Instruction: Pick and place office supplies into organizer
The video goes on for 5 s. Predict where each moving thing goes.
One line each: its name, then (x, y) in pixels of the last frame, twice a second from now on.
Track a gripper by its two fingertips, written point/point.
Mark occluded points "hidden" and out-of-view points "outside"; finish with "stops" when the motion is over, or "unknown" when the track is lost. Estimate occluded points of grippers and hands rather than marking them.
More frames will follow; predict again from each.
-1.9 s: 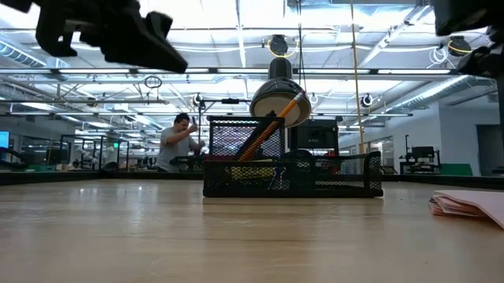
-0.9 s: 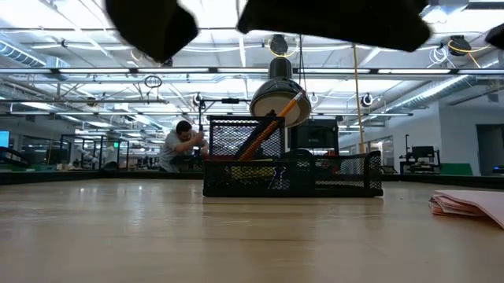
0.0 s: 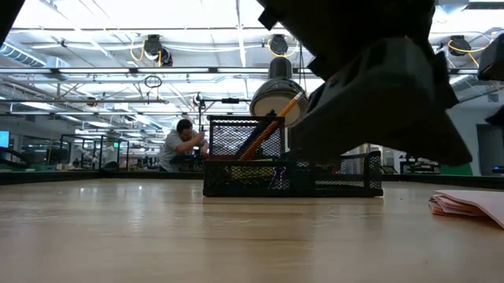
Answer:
pink sticky notes: (474, 206) (474, 206) (474, 196) (473, 186) (472, 176) (470, 172) (468, 169) (465, 157) (403, 47) (340, 110) (331, 132)
robot's left gripper: (453, 98)/(462, 149) (478, 111)/(482, 167) (484, 166)/(464, 238) (470, 179)/(459, 240) (464, 185)/(454, 239) (459, 195)/(452, 232) (463, 201)/(462, 204) (443, 157)/(443, 160) (379, 53)/(379, 56) (322, 113)/(322, 116) (310, 135)/(311, 137)
robot's right gripper: outside outside outside outside outside outside outside outside outside (499, 216)/(499, 216) (498, 213)/(498, 213)

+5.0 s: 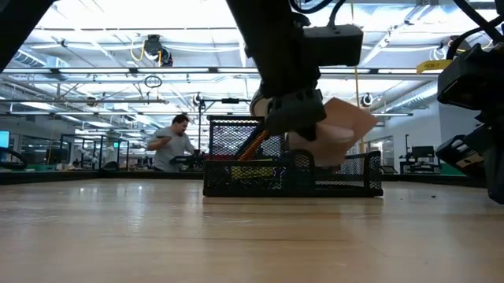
pink sticky notes: (331, 132) (328, 146) (326, 161) (324, 170) (323, 173) (323, 173) (323, 173) (323, 174) (326, 178) (334, 185) (334, 185)
robot's left gripper: (310, 135)/(311, 137) (303, 151)/(304, 155) (305, 146)/(307, 161) (306, 135)/(308, 150) (286, 23)/(284, 25) outside outside outside outside outside outside
robot's right gripper: (498, 213)/(498, 213) (498, 212)/(498, 212) (498, 212)/(498, 212) (498, 211)/(498, 211) (477, 206)/(477, 206) (407, 142)/(407, 142) (352, 122)/(352, 122) (323, 149)/(323, 149) (320, 182)/(320, 182) (307, 169)/(307, 169) (326, 54)/(321, 58)

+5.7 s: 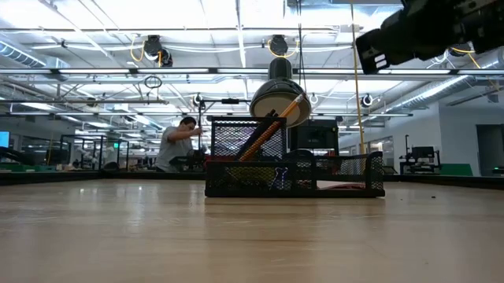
red-handled scissors: hidden hidden hidden hidden hidden hidden (14, 170) (59, 107) (150, 35) (232, 15) (260, 42)
robot's left gripper: outside outside outside outside outside outside outside (94, 87)/(94, 87) (172, 20)/(173, 19) outside (274, 19)/(274, 18)
robot's right gripper: (367, 46)/(366, 46) (374, 62)/(374, 63) (381, 61)/(381, 61) (381, 61)/(381, 61) (381, 61)/(381, 61) (381, 61)/(381, 61) (381, 61)/(381, 61) (381, 61)/(381, 61) (379, 52)/(379, 52) stops

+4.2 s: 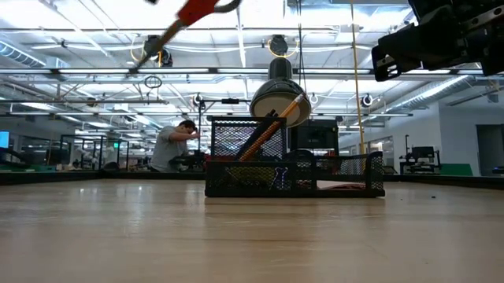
pink sticky notes: (334, 185) (334, 185) (334, 185) (335, 185) (335, 185) (335, 185) (332, 185) (328, 185) (324, 184) stops
red-handled scissors: (191, 16) (249, 21) (264, 49) (268, 49) (278, 46) (275, 69) (268, 85) (263, 96) (265, 102) (267, 109) (268, 108)
black mesh desk organizer: (285, 164) (285, 164) (285, 164) (287, 164) (287, 164) (287, 164) (283, 164) (280, 164) (277, 164) stops
robot's left gripper: outside outside (277, 26)/(277, 25) (279, 23)/(280, 22) (293, 17)/(293, 16) (292, 40)/(293, 39) (285, 66)/(285, 65) (285, 84)/(286, 83) (286, 85)/(287, 85) (283, 96)/(285, 95) (283, 99)/(288, 96)

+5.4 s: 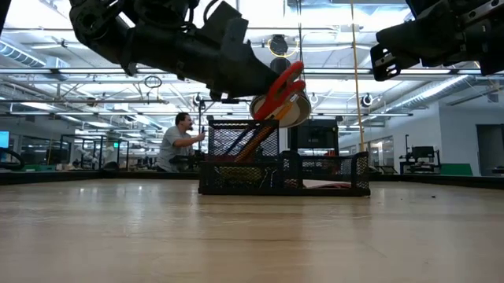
red-handled scissors: (269, 107) (267, 114) stops
robot's left gripper: (279, 90)/(285, 85) (275, 96)/(280, 93) (269, 84)/(273, 82) (219, 35)/(220, 34) (165, 19)/(165, 19) (139, 33)/(139, 33) (129, 65)/(129, 65) (126, 84)/(126, 84) (126, 77)/(126, 77) (120, 83)/(120, 83) (119, 86)/(118, 85)
robot's right gripper: (376, 43)/(376, 43) (376, 43)/(376, 43) (376, 44)/(376, 44) (371, 46)/(371, 46) (375, 51)/(375, 51) (382, 68)/(382, 68) (378, 90)/(378, 90) (379, 94)/(379, 94) (379, 79)/(379, 79) (382, 91)/(382, 91) (390, 80)/(390, 80)

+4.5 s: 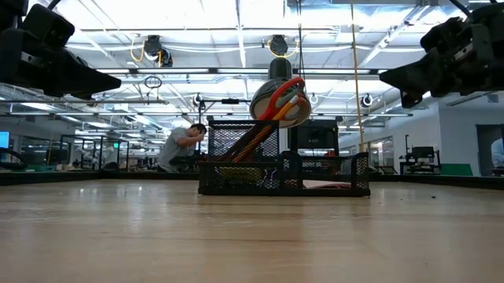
robot's right gripper: (382, 91)/(382, 91) (390, 80)/(390, 80) (390, 81)/(390, 81) (384, 85)/(384, 85) stops

